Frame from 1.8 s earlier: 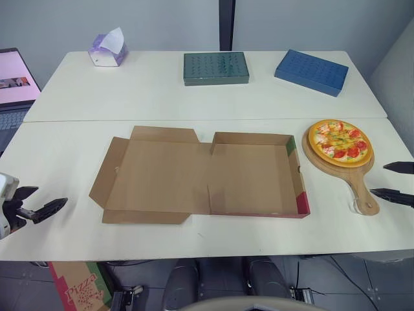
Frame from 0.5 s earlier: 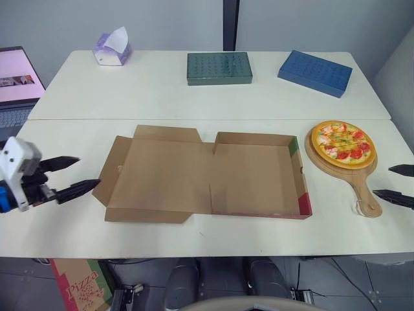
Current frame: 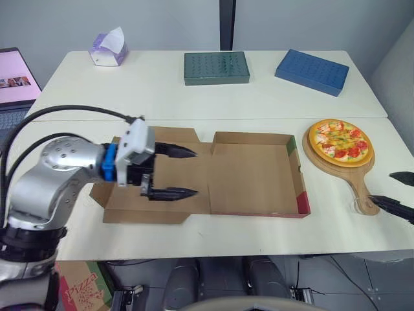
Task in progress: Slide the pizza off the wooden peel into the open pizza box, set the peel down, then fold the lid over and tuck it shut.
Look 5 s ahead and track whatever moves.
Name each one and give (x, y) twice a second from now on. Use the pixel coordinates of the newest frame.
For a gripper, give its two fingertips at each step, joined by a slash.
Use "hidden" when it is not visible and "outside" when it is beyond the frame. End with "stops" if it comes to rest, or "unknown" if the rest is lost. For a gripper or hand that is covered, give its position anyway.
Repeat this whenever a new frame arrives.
pizza: (342, 144) (342, 144) (343, 129) (343, 114) (343, 99) (286, 116) (279, 132) (260, 159) (249, 178) stops
wooden pizza peel: (343, 159) (343, 159) (343, 146) (343, 132) (343, 118) (298, 126) (293, 134) (292, 132) (309, 112) (348, 111) (349, 146)
left gripper: (197, 155)/(198, 192) (230, 165)/(222, 209) (219, 158)/(215, 200) (208, 152)/(208, 192) (197, 145)/(201, 184) (179, 147)/(186, 184) (181, 148)/(187, 184) (186, 149)/(191, 186) (191, 149)/(195, 186) (213, 144)/(215, 184) (232, 133)/(237, 176)
right gripper: (389, 175)/(367, 196) (366, 181)/(345, 186) (365, 170)/(348, 174) (364, 158)/(351, 162) (362, 146)/(354, 150) (343, 139)/(333, 153) (338, 140)/(332, 155) (338, 135)/(332, 150) (357, 118)/(350, 135) (392, 133)/(378, 146) (367, 177)/(361, 179)

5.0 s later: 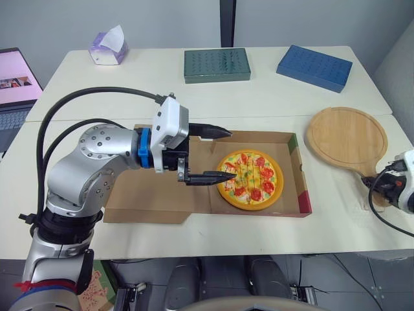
pizza: (250, 180) (250, 180) (250, 180) (250, 180) (250, 180) (250, 180) (250, 180) (251, 179) (250, 177) (247, 174) (240, 171)
wooden pizza peel: (349, 146) (346, 152) stops
cardboard pizza box: (202, 175) (202, 175) (202, 175) (203, 174) (204, 173) (203, 172) (198, 170) (196, 165) (203, 154) (209, 141) (206, 132)
left gripper: (232, 133)/(237, 176) (235, 134)/(239, 177) (204, 126)/(217, 162) (146, 158)/(166, 173) (121, 198)/(133, 197) (119, 205)/(122, 197) (124, 203)/(125, 199) (125, 195)/(126, 193) (140, 175)/(142, 173) (155, 153)/(157, 151) (152, 137)/(153, 135)
right gripper: (367, 177)/(361, 179) (367, 183)/(360, 185) (369, 149)/(350, 164) (318, 122)/(306, 154) (276, 124)/(275, 162) (268, 127)/(271, 166) (268, 128)/(272, 167) (267, 126)/(269, 164) (273, 121)/(270, 155) (281, 116)/(276, 143) (287, 126)/(291, 131)

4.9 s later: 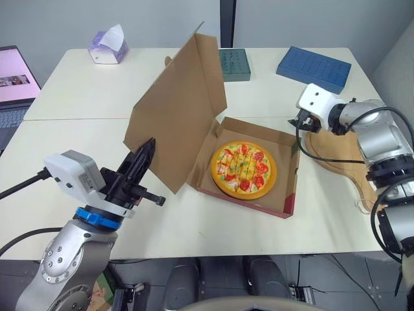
pizza: (243, 170) (228, 173) (213, 175) (203, 176) (199, 176) (199, 176) (204, 174) (223, 167) (227, 169) (231, 170) (235, 172)
cardboard pizza box: (206, 132) (204, 135) (202, 138) (197, 140) (195, 139) (195, 137) (202, 135) (231, 127) (237, 132) (243, 137) (248, 142)
left gripper: (153, 139)/(154, 137) (147, 126)/(148, 124) (141, 113)/(142, 111) (136, 106)/(137, 104) (134, 104)/(135, 102) (133, 101)/(134, 99) (144, 96)/(145, 94) (181, 85)/(183, 83) (187, 90)/(189, 88) (192, 95)/(194, 94) (197, 100)/(199, 98)
right gripper: (288, 121)/(292, 126) (282, 145)/(286, 150) (277, 170)/(279, 175) (264, 179)/(266, 183) (260, 136)/(254, 143) (255, 88)/(237, 100) (253, 94)/(251, 96) (284, 94)/(282, 96) (288, 100)/(285, 101) (291, 105)/(289, 106) (294, 109)/(292, 110)

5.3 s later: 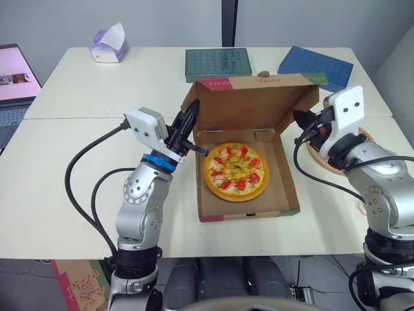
pizza: (236, 172) (242, 167) (243, 168) (243, 168) (242, 168) (242, 169) (243, 170) (245, 171) (247, 172) stops
cardboard pizza box: (250, 143) (255, 133) (259, 137) (258, 137) (258, 137) (258, 141) (259, 147) (260, 150) (262, 150) (264, 154) (265, 155)
left gripper: (197, 101)/(199, 99) (207, 86)/(208, 84) (207, 94)/(208, 92) (206, 94)/(207, 92) (205, 94)/(207, 92) (205, 100)/(206, 98) (205, 109)/(206, 107) (205, 115)/(206, 113) (206, 115)/(207, 113) (209, 116)/(210, 114) (212, 114)/(213, 112)
right gripper: (295, 110)/(292, 111) (303, 104)/(300, 105) (303, 106)/(300, 108) (304, 106)/(301, 108) (304, 106)/(302, 108) (304, 109)/(302, 111) (303, 114)/(301, 116) (303, 114)/(301, 116) (305, 111)/(302, 113) (306, 122)/(303, 124) (307, 125)/(304, 127)

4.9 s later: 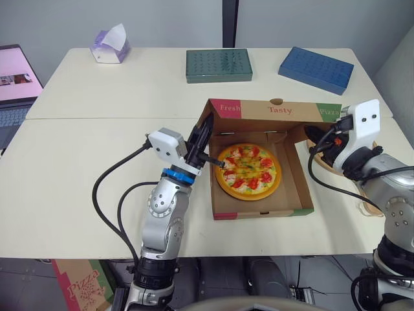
cardboard pizza box: (265, 155) (266, 154) (266, 154) (266, 153) (265, 149) (259, 143) (255, 141) (255, 139) (258, 138) (258, 140) (260, 148)
left gripper: (212, 114)/(213, 112) (214, 114)/(215, 112) (215, 113)/(216, 111) (216, 112)/(217, 110) (217, 104)/(219, 102) (211, 95)/(213, 93) (206, 97)/(207, 95) (206, 95)/(207, 93) (209, 94)/(210, 92) (211, 97)/(212, 95) (212, 109)/(214, 107)
right gripper: (307, 125)/(304, 127) (308, 123)/(305, 125) (308, 123)/(305, 125) (308, 123)/(305, 125) (309, 124)/(307, 126) (305, 124)/(302, 126) (301, 119)/(298, 121) (301, 117)/(299, 119) (306, 110)/(304, 112) (305, 112)/(303, 114) (306, 118)/(303, 119)

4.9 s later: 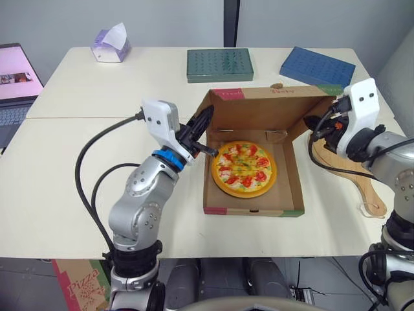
cardboard pizza box: (260, 146) (260, 154) (261, 161) (261, 166) (263, 167) (264, 168) (263, 165) (263, 161) (263, 161) (263, 168) (262, 170)
left gripper: (212, 107)/(213, 105) (212, 117)/(214, 115) (213, 127)/(215, 126) (212, 137)/(217, 140) (211, 147)/(221, 160) (206, 154)/(222, 174) (192, 147)/(209, 167) (196, 134)/(208, 150) (229, 122)/(235, 127) (240, 140)/(242, 142) (235, 162)/(236, 164)
right gripper: (306, 116)/(303, 118) (305, 124)/(303, 126) (305, 131)/(302, 133) (303, 138)/(297, 143) (300, 144)/(284, 154) (300, 150)/(277, 163) (307, 155)/(283, 170) (309, 160)/(292, 174) (306, 166)/(300, 172) (325, 164)/(323, 167) (338, 166)/(337, 169)

